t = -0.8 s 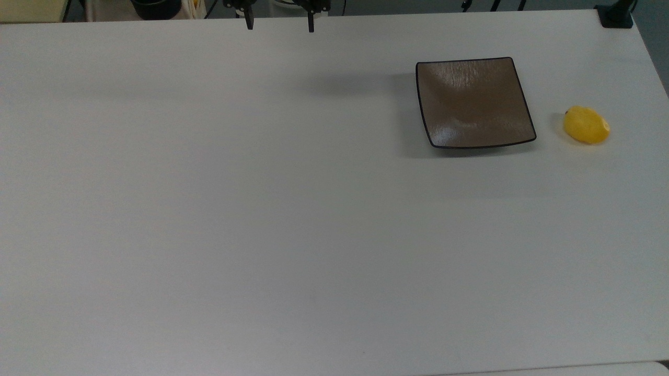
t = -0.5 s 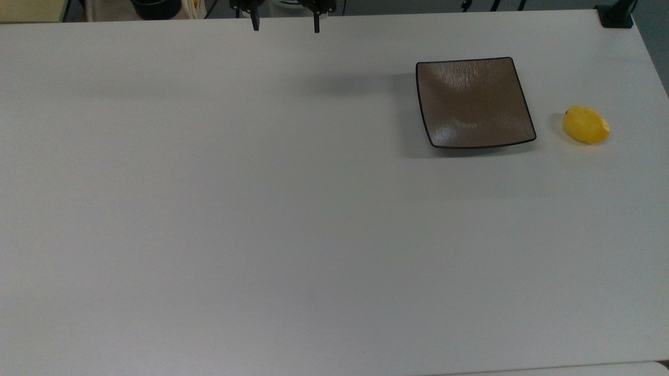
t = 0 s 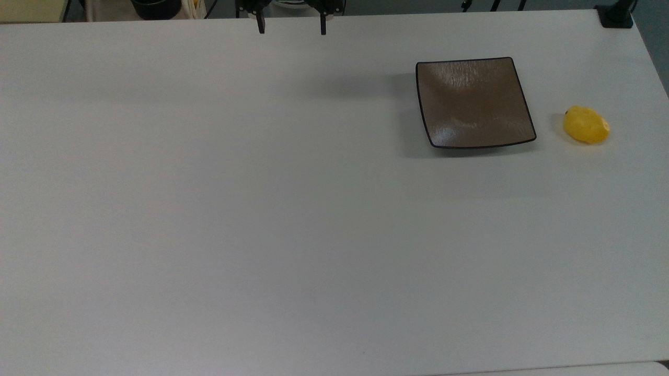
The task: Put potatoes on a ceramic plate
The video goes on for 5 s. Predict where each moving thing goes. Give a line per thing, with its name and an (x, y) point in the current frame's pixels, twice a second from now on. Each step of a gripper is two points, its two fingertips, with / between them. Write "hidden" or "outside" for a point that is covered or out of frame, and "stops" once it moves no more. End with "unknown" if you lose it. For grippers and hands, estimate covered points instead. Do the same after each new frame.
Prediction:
yellow potato: (586, 125) (586, 125) (586, 125) (586, 125) (586, 125) (586, 125) (586, 129) (585, 133) (596, 130) (596, 112) (555, 83)
gripper: (267, 30)/(322, 32) (339, 57)/(394, 52) (450, 77)/(505, 61) (532, 88)/(583, 64) (568, 101)/(608, 76) (577, 125)/(611, 102) (573, 134)/(603, 112) (574, 140)/(594, 126) (582, 139)/(604, 124) (589, 121)/(613, 106) (540, 88)/(566, 73)

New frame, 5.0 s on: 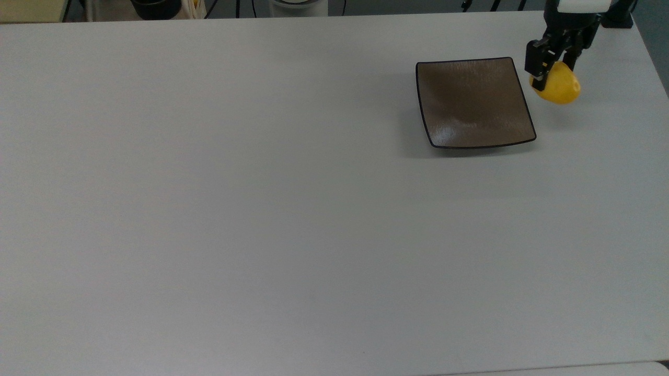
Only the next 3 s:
yellow potato: (555, 82) (511, 91) (469, 100) (473, 106) (479, 100) stops
gripper: (541, 88)/(566, 74) (496, 92)/(519, 80) (480, 96)/(514, 79) (461, 85)/(497, 71) (385, 49)/(431, 45) (286, 50)/(337, 56) (233, 32)/(287, 33)

